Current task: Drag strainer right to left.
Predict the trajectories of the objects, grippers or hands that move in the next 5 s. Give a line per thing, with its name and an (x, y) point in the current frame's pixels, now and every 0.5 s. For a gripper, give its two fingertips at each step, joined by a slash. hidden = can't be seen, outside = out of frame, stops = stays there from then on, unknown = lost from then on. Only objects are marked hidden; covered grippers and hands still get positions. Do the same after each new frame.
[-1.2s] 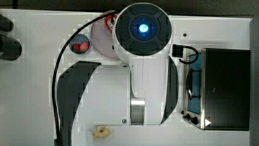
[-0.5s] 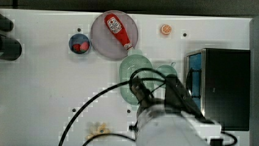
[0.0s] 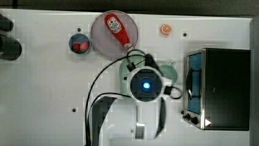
green oval strainer: (136, 80) (136, 83) (136, 82) (131, 83) (125, 84) (120, 85) (112, 89) (99, 89) (86, 91) (75, 90) (64, 89)
robot gripper: (127, 58)/(130, 62) (131, 84)/(138, 84) (121, 85)/(126, 85) (115, 85)/(120, 85) (109, 86)/(115, 85) (103, 87)/(109, 86) (96, 89)/(101, 89) (83, 89)/(88, 89) (70, 91)/(75, 91) (59, 90)/(64, 90) (48, 89)/(53, 89)

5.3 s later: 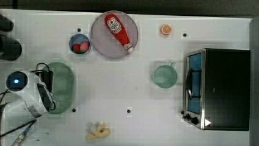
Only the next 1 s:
green oval strainer: (58, 88) (49, 88) (49, 88)
robot gripper: (42, 88)/(47, 88) (34, 89)/(39, 89) (45, 77)/(52, 77)

